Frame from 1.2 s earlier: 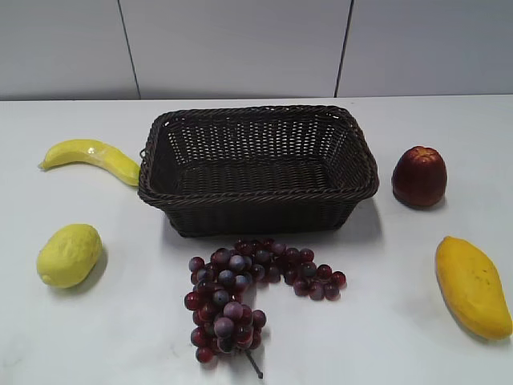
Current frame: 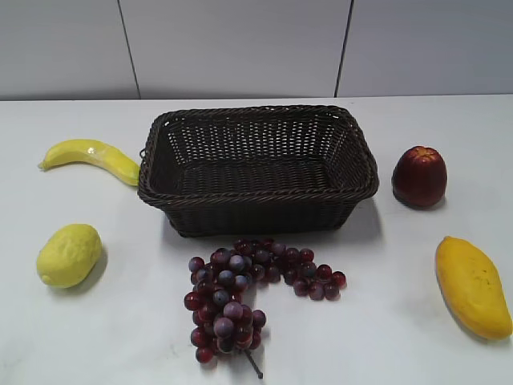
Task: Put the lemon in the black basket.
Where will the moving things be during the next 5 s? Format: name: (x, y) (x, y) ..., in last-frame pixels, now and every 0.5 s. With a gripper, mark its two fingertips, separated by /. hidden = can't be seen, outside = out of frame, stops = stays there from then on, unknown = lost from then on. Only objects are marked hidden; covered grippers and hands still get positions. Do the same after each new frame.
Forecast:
yellow lemon: (69, 256) (69, 256) (69, 256) (69, 256) (71, 259) (57, 185) (122, 99) (198, 124) (226, 164) (241, 170) (249, 176)
robot's left gripper: outside outside (6, 242)/(52, 243) (38, 251)/(83, 255) (54, 258)/(90, 260) (34, 216)/(71, 220) (84, 53)/(123, 50) (205, 124)/(240, 127) (205, 126)/(246, 130) (49, 39)/(103, 56) outside

